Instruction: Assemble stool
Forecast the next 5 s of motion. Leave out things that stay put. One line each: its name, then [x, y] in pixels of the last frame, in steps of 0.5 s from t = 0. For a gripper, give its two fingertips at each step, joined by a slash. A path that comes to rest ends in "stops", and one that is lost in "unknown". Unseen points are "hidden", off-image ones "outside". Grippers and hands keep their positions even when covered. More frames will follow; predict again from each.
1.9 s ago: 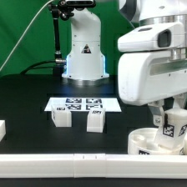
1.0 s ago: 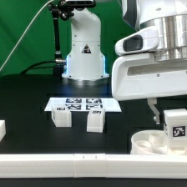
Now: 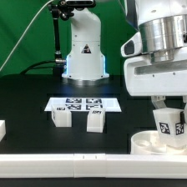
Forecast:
gripper: [168, 121]/[185, 122] [174, 120]/[182, 122] [178, 119]/[180, 123] [183, 119]/[180, 123] [185, 119]/[179, 124] outside/[182, 119] outside [184, 103]/outside [180, 102]/outside [178, 100]/outside [178, 102]/outside

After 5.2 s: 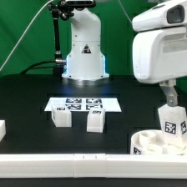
white tagged stool leg: [174, 127] [174, 127] [173, 127] [173, 127] [172, 127] [173, 128] [175, 128] [176, 128] [176, 128] [177, 129] [179, 130]
gripper: [179, 104]/outside [172, 112]/outside [170, 118]/outside [169, 124]/outside [174, 122]/[184, 117] [171, 122]/[185, 117] [168, 121]/outside [167, 120]/outside [167, 119]/[185, 120] [167, 119]/[179, 121] [174, 118]/[178, 121]

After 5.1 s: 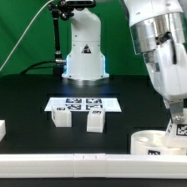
round white stool seat: [159, 146] [159, 146] [158, 142] [157, 142] stops
gripper: [174, 118]/[178, 121] [179, 118]/[177, 123] [182, 119]/[173, 123] [182, 119]/[172, 123] [157, 105]/[147, 111] [141, 106]/[130, 112] [133, 108]/[130, 114] [121, 109]/[140, 114] [111, 112]/[142, 113] [108, 113]/[146, 112] [97, 115]/[134, 113]

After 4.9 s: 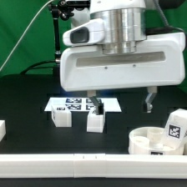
white tagged stool leg: [96, 119] [96, 119] [96, 119] [96, 119] [96, 119] [96, 119] [96, 119] [97, 119] [95, 116] [94, 108] [94, 102]
gripper: [105, 114]/[143, 112] [77, 119]/[110, 119] [77, 118]/[110, 118] [77, 115]/[107, 117] [78, 114]/[106, 114] [77, 118]/[106, 118] [79, 122]/[108, 122] [87, 125]/[109, 125] [88, 124]/[103, 125] [87, 106]/[105, 106] [86, 109]/[104, 109]

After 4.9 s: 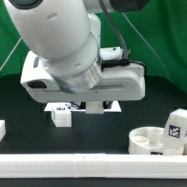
white tagged stool leg: [95, 102] [100, 97] [97, 109] [89, 124] [80, 136] [79, 136] stops
gripper: [87, 107]/[104, 106] [91, 100]/[110, 98] [87, 104]/[107, 103] [97, 90]/[118, 89] [94, 94]/[112, 93] [75, 95]/[109, 94] [58, 98]/[93, 97] [44, 100]/[69, 99] [49, 102]/[71, 100] [47, 107]/[62, 105] [55, 106]/[70, 104]

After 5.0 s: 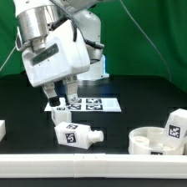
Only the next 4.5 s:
gripper: [55, 106]/[70, 104] [56, 107]/[57, 106] [56, 108]/[57, 108] [64, 109]/[59, 110] [66, 110]/[58, 112] [66, 110]/[56, 113] [68, 114]/[58, 120] [69, 119]/[59, 126] [71, 124]/[62, 132] [71, 126]/[63, 133]

